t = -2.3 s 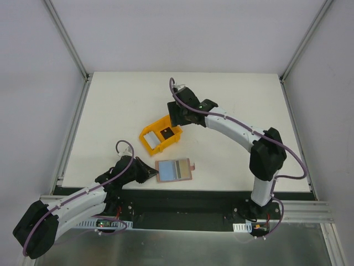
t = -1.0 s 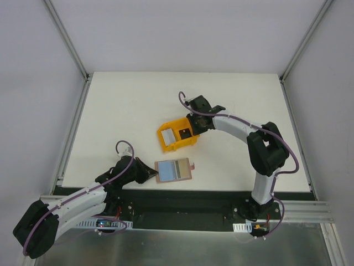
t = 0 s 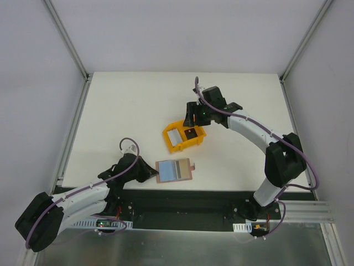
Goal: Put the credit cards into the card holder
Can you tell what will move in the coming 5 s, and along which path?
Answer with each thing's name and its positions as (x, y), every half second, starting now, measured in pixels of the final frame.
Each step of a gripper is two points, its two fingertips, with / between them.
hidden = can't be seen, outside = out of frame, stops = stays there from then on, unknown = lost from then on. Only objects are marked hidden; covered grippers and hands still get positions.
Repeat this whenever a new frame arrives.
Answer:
robot's right gripper: (184, 125)/(194, 124) (178, 134)/(188, 133) (174, 136)/(184, 135) (174, 137)/(181, 137) (174, 135)/(180, 134) (172, 133)/(181, 133) (172, 138)/(179, 137) (173, 137)/(177, 137) (174, 135)/(175, 135) (173, 136)/(179, 135) (171, 139)/(180, 138)

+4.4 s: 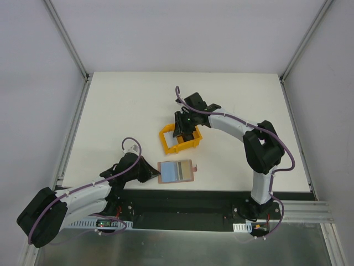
gold credit card with black stripe: (176, 137) (176, 137) (175, 137) (175, 137) (176, 137) (176, 137) (176, 137) (176, 137) (178, 135) (181, 126) (184, 159)
robot's right gripper: (174, 136)/(177, 135) (171, 137)/(180, 136) (172, 139)/(177, 138) (174, 138)/(176, 137) (177, 136)/(178, 136) (178, 137)/(179, 137) (179, 139)/(179, 139) (179, 139)/(180, 139) (180, 137)/(180, 137) (182, 127)/(182, 127) (185, 159)/(185, 159)

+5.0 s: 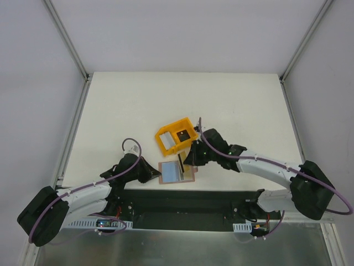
gold credit card with black stripe: (184, 161) (184, 169) (182, 171) (181, 171) (180, 170) (178, 171) (177, 171) (176, 171) (176, 171) stops
robot's right gripper: (184, 162)/(184, 162) (181, 170)/(181, 170) (179, 171)/(179, 171) (179, 171)/(179, 171) (178, 171)/(178, 171) (176, 171)/(176, 171) (177, 167)/(182, 168) (176, 167)/(181, 168) (175, 167)/(180, 167) (175, 167)/(180, 168) (170, 170)/(176, 170)

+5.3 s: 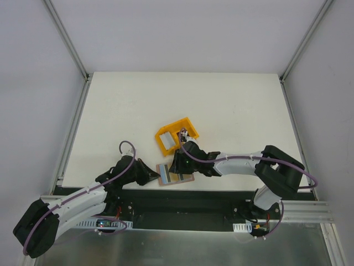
robot's right gripper: (170, 170)/(177, 170) (173, 169)/(179, 169) (171, 171)/(176, 171) (168, 174)/(173, 174) (167, 175)/(173, 174) (171, 169)/(178, 169) (166, 175)/(172, 174) (169, 162)/(177, 162) (167, 155)/(175, 155) (166, 147)/(173, 148) (165, 147)/(173, 148)

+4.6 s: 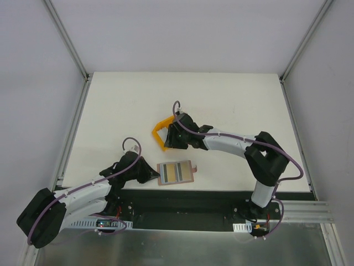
pinkish-brown card holder: (175, 173) (175, 173) (175, 173) (175, 173) (175, 173) (175, 173) (175, 173) (177, 170) (180, 170) (182, 170) (182, 171)
robot's left gripper: (159, 175)/(159, 174) (159, 175)/(159, 175) (159, 175)/(159, 175) (159, 175)/(159, 175) (159, 175)/(159, 175) (159, 175)/(159, 175) (159, 175)/(159, 175) (164, 166)/(164, 166) (175, 168)/(175, 167) (182, 172)/(188, 171) (183, 174)/(189, 173)
robot's right gripper: (165, 145)/(173, 146) (165, 149)/(173, 149) (171, 157)/(180, 156) (184, 160)/(194, 160) (188, 163)/(198, 162) (191, 167)/(199, 166) (197, 168)/(197, 168) (197, 169)/(197, 169) (191, 169)/(191, 169) stops

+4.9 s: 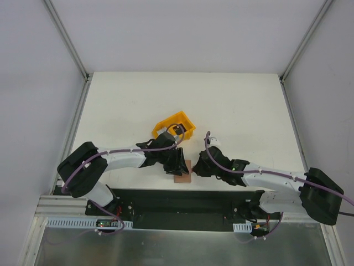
robot's left gripper: (183, 174)/(189, 173) (181, 173)/(186, 172) (176, 170)/(183, 169) (170, 171)/(178, 171) (175, 170)/(179, 170) stops
robot's right gripper: (194, 169)/(194, 169) (188, 170)/(188, 170) (185, 171)/(185, 171) (185, 171)/(186, 171) (183, 171)/(185, 171) (188, 164)/(191, 164) (193, 169)/(195, 169) (189, 167)/(191, 167) (187, 168)/(189, 168) (184, 167)/(186, 167) (182, 169)/(184, 169)

